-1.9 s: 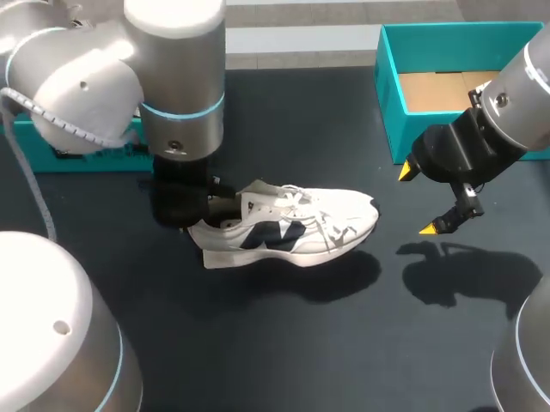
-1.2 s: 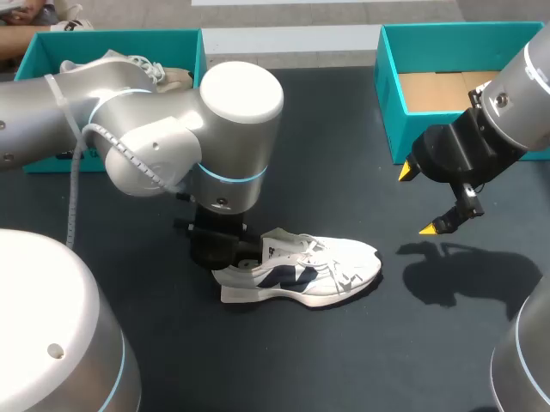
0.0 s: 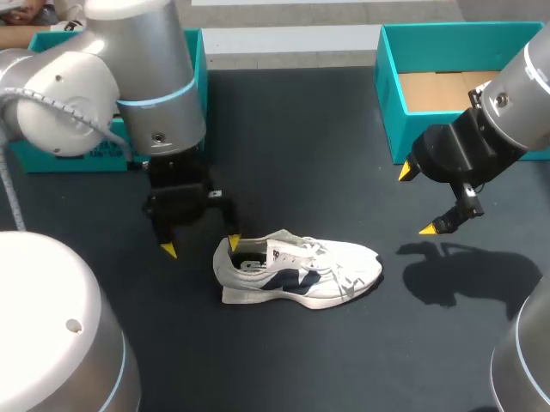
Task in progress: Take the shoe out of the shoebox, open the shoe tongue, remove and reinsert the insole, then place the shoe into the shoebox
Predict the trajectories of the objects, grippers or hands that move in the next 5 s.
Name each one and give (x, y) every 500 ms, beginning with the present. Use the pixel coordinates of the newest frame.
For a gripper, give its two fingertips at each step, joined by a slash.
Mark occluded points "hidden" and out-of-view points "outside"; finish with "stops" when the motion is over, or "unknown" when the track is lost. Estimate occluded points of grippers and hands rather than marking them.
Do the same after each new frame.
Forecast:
robot's left gripper: (231, 250)/(180, 257) (206, 249)/(160, 271) (191, 241)/(151, 275) (166, 230)/(138, 275) (145, 232)/(132, 276) (145, 234)/(133, 278) (156, 258)/(146, 302) (161, 261)/(155, 301) (163, 257)/(157, 297) (189, 248)/(187, 288) (214, 245)/(212, 285)

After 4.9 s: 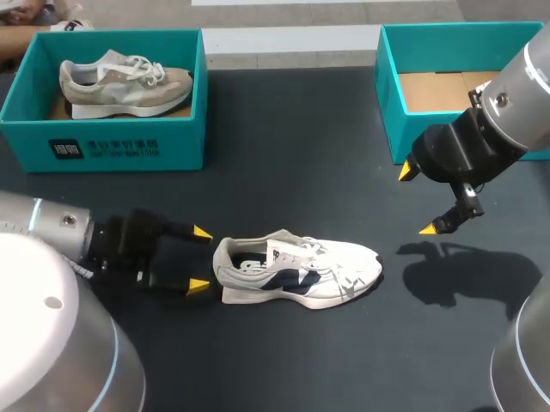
robot's left gripper: (209, 246)/(206, 286) (230, 253)/(229, 293) (238, 255)/(239, 295) (242, 262)/(244, 295) stops
robot's right gripper: (423, 234)/(405, 187) (423, 234)/(405, 187) (423, 234)/(405, 187) (423, 234)/(405, 187) (416, 229)/(403, 181) (366, 236)/(380, 191) (354, 230)/(387, 195) (311, 234)/(350, 207) (276, 241)/(316, 215) (272, 243)/(316, 222) (261, 250)/(309, 243)

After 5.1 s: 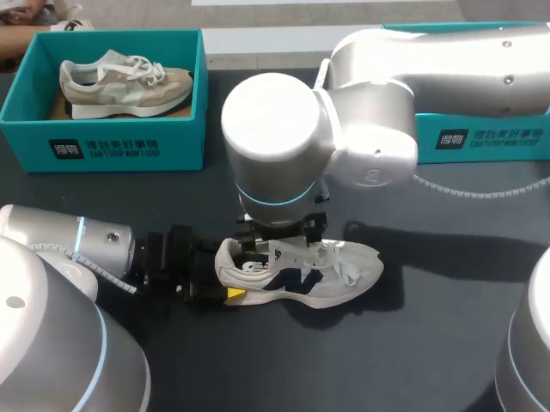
robot's right gripper: (257, 252)/(305, 246) (267, 258)/(313, 250) (267, 267)/(313, 257) (283, 266)/(322, 251) (304, 250)/(310, 247) (341, 243)/(342, 243) (363, 261)/(364, 261) (339, 258)/(370, 248) (300, 217)/(342, 190) (263, 211)/(290, 172) (265, 223)/(267, 216)

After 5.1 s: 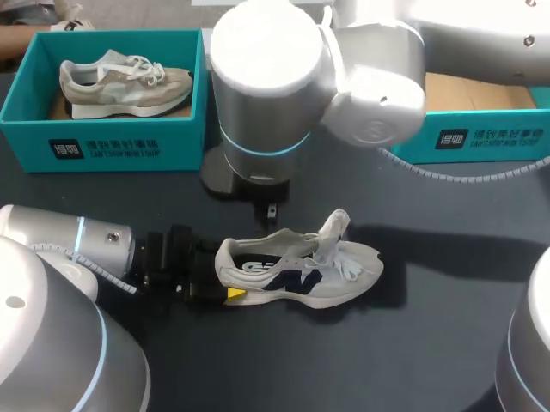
black insole with white logo: (297, 271) (297, 271) (297, 271) (297, 271) (297, 271) (297, 271) (298, 269) (299, 267) (293, 263) (276, 254) (264, 247)
robot's right gripper: (266, 221)/(266, 219) (266, 220)/(266, 220) (273, 256)/(273, 256) (277, 260)/(277, 260) (279, 264)/(280, 255) (277, 271)/(278, 252) (276, 275)/(276, 272) (288, 270)/(288, 270) (292, 252)/(292, 252) (263, 233)/(263, 233) (249, 231)/(249, 226)

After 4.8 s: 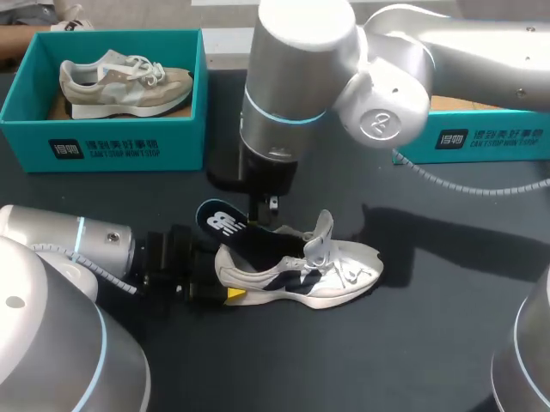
black insole with white logo: (265, 246) (262, 247) (260, 247) (260, 247) (260, 247) (260, 247) (252, 236) (233, 208) (233, 205) (227, 174) (236, 147)
robot's right gripper: (254, 225)/(254, 225) (251, 243)/(252, 223) (251, 243)/(253, 208) (247, 238)/(249, 210) (243, 244)/(244, 224) (236, 248)/(235, 237) (227, 244)/(226, 244) (197, 192)/(197, 191) (199, 190)/(199, 189) (202, 147)/(202, 146) (213, 106)/(213, 105)

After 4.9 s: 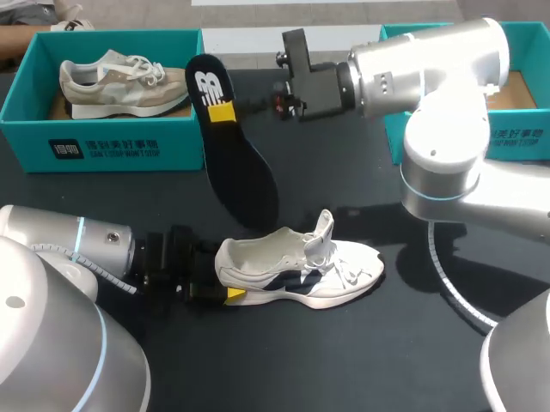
black insole with white logo: (233, 149) (249, 137) (266, 126) (280, 127) (291, 149) (300, 164) (305, 156) (314, 175) (317, 191) stops
robot's right gripper: (210, 117)/(210, 117) (226, 91)/(226, 90) (231, 86)/(232, 86) (258, 85)/(258, 85) (264, 105)/(265, 105) (276, 119)/(276, 119) (280, 106)/(280, 106) (292, 129)/(293, 129) (294, 147)/(294, 147) stops

